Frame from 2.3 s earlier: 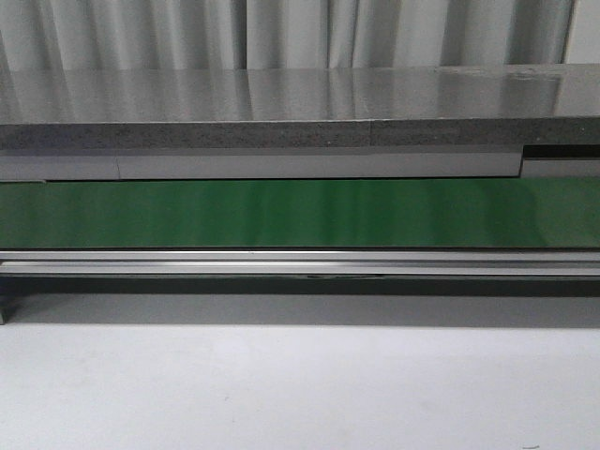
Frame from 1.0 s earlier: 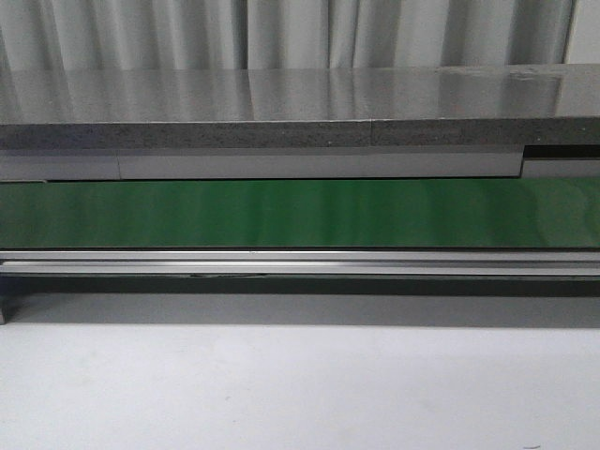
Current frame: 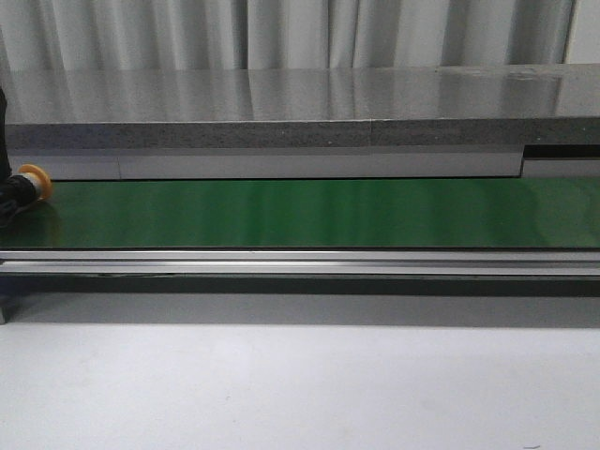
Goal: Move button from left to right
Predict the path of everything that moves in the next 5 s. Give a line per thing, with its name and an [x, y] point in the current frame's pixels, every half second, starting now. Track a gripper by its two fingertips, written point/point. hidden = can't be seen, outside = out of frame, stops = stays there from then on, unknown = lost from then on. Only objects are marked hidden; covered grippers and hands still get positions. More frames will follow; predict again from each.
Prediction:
black push button with yellow cap: [17, 194] [43, 198] [82, 199] [123, 199] [166, 199] [207, 199] [247, 199] [287, 199] [328, 198] [374, 198] [415, 198]

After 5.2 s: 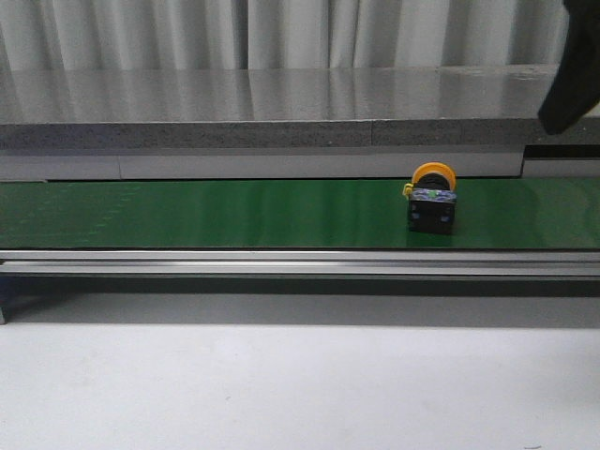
black push button with yellow cap: [431, 198] [476, 199] [520, 198] [564, 113] hidden hidden hidden hidden hidden hidden hidden
robot's right gripper: [553, 120]/outside [479, 159]/[552, 167] [476, 204]/[533, 206] [490, 125]/[534, 122] outside outside outside outside outside outside outside

